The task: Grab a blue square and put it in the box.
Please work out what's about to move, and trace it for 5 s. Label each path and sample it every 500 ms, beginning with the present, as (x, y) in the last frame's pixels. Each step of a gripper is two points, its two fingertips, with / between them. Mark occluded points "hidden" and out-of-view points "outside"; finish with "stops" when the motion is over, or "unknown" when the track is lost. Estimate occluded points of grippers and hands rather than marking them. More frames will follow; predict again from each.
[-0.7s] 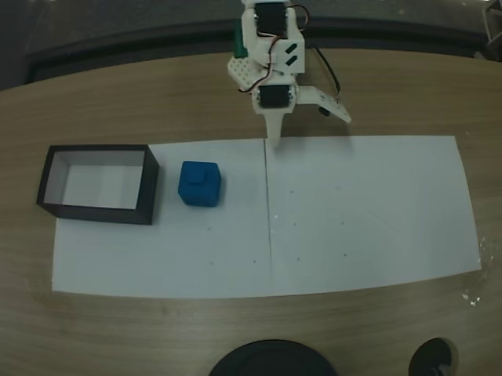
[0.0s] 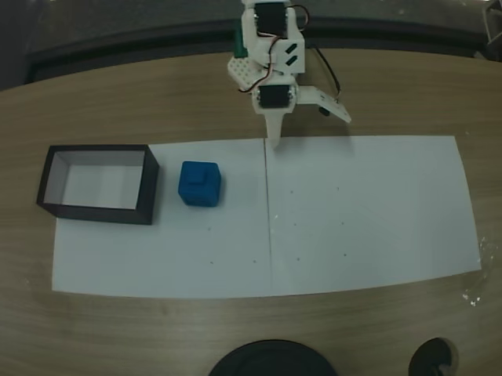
blue cube: (199, 184) (199, 184) (199, 184) (199, 184) (199, 184) (199, 184) (179, 184) (121, 161) (68, 146) (91, 180) (95, 183)
black open box: (98, 184) (98, 184) (98, 184) (98, 184) (98, 184) (98, 184) (97, 185) (89, 185) (79, 186) stops
white gripper: (274, 147)/(275, 143) (274, 147)/(275, 143) (257, 143)/(261, 138) (214, 132)/(228, 127) (187, 171)/(211, 140) (179, 197)/(202, 166) (158, 197)/(182, 171) (100, 168)/(128, 152) (48, 149)/(78, 140) (62, 175)/(92, 164) outside

